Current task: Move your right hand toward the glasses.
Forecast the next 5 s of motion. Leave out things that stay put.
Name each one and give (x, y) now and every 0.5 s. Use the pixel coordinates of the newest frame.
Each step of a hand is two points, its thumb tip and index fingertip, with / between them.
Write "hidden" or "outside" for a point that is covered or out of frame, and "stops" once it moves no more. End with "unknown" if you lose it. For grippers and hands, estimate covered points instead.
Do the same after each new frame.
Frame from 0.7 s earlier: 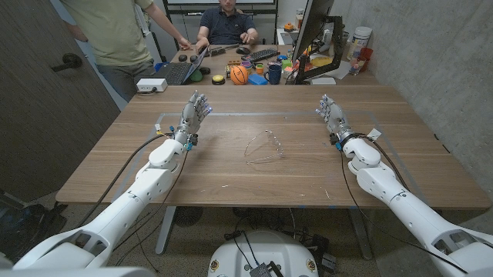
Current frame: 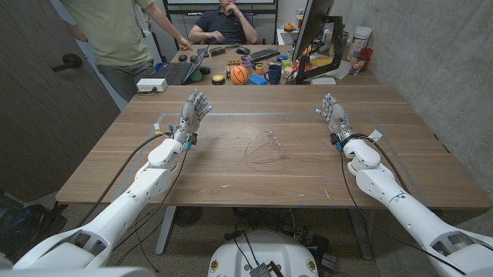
right robot hand: (329, 95)/(325, 98) (322, 92)/(322, 86) (315, 89)/(318, 74) (309, 84)/(310, 66) (299, 78)/(299, 63) (284, 79)/(287, 67) (267, 92)/(271, 75) (255, 105)/(258, 85) (250, 115)/(252, 94) (245, 125)/(245, 103) (247, 131)/(247, 110)
seated person's right hand (as seen in image): (226, 10)/(228, 4) (227, 9)/(228, 3) (228, 9)/(228, 3) (231, 8)/(231, 2) (236, 8)/(234, 1) stops

